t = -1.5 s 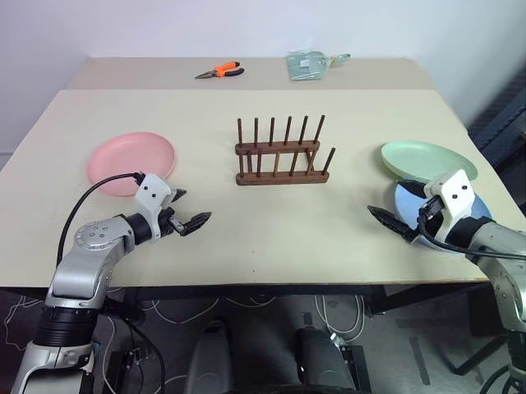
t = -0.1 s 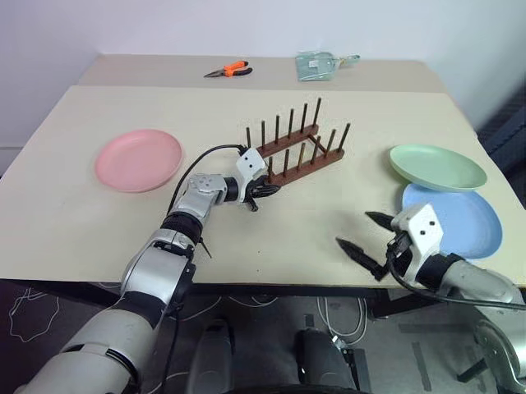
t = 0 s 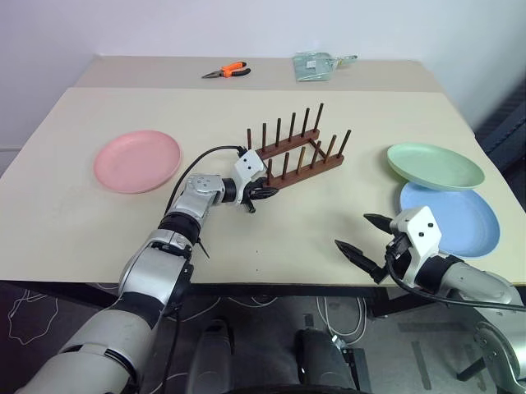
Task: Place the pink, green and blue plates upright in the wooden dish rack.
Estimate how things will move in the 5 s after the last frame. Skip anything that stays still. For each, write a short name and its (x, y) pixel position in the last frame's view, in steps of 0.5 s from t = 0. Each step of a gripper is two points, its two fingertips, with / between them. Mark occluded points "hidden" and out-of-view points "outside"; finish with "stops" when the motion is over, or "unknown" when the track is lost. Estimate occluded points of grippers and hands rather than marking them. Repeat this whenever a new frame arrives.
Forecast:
wooden dish rack: (297, 154) (298, 171) (299, 187) (303, 187) (303, 169) stops
pink plate: (138, 161) (136, 162) (134, 164) (136, 164) (140, 164) (135, 164) (135, 164) (154, 150) (203, 123) (256, 109) (326, 82)
left gripper: (274, 189)/(279, 190) (257, 207)/(261, 209) (239, 225)/(242, 228) (245, 225)/(248, 228) (265, 197)/(268, 199) (201, 181)/(210, 183) (114, 169)/(127, 174) (125, 162)/(129, 168) (162, 118)/(166, 122) (213, 80)/(216, 85) (220, 78)/(231, 92)
right gripper: (363, 215)/(334, 240) (359, 227)/(341, 243) (355, 238)/(348, 245) (346, 225)/(343, 229) (341, 196)/(337, 199) (332, 192)/(320, 207) (318, 185)/(295, 216) (317, 176)/(292, 208) (310, 158)/(289, 185) (292, 151)/(283, 155) (324, 123)/(321, 122)

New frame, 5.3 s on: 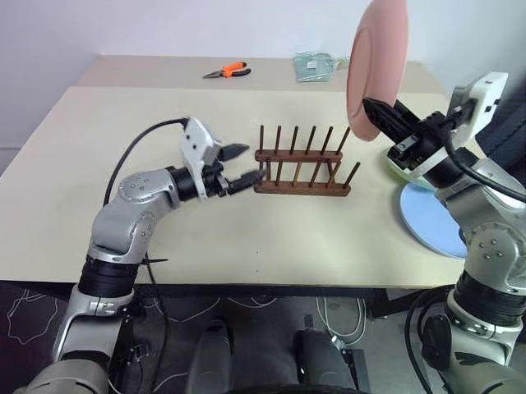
pink plate: (377, 65) (358, 115) (355, 128) (353, 139) (354, 139) (355, 139) (356, 140) (358, 140) (360, 140) (360, 140) (356, 139)
green plate: (436, 168) (431, 165) (431, 165) (431, 165) (464, 115) (496, 65) (457, 49) (371, 91) (332, 118) (324, 132) (316, 137)
left gripper: (249, 147)/(265, 173) (267, 172)/(281, 200) (268, 179)/(282, 206) (270, 185)/(284, 213) (268, 185)/(283, 213) (267, 185)/(282, 213) (255, 178)/(270, 204) (243, 173)/(259, 198) (241, 172)/(256, 197) (244, 175)/(259, 199) (275, 186)/(287, 216)
right gripper: (366, 98)/(362, 101) (355, 132)/(352, 135) (423, 124)/(397, 134) (464, 160)/(430, 176) (476, 121)/(453, 132) (488, 81)/(477, 87) (470, 43)/(465, 46) (369, 93)/(365, 96) (366, 110)/(354, 115) (466, 93)/(432, 103) (455, 161)/(437, 173)

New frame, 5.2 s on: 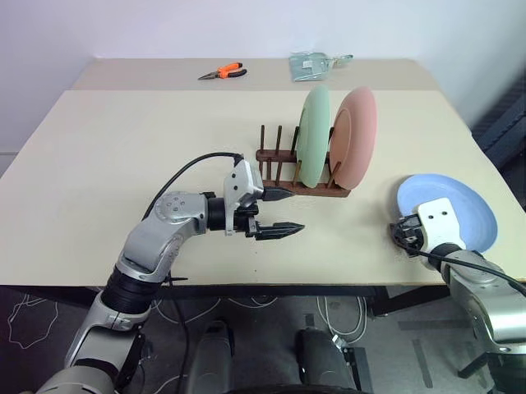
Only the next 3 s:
blue plate: (447, 214) (428, 155) (362, 29) (277, 97) (275, 126) (273, 135) (275, 135)
left gripper: (295, 194)/(305, 227) (269, 191)/(281, 220) (221, 180)/(237, 202) (210, 177)/(228, 199) stops
right gripper: (422, 210)/(419, 223) (414, 140)/(411, 144) (383, 0)/(378, 0) (275, 61)/(271, 64) (274, 89)/(270, 92) (319, 73)/(300, 84) (392, 58)/(358, 82)

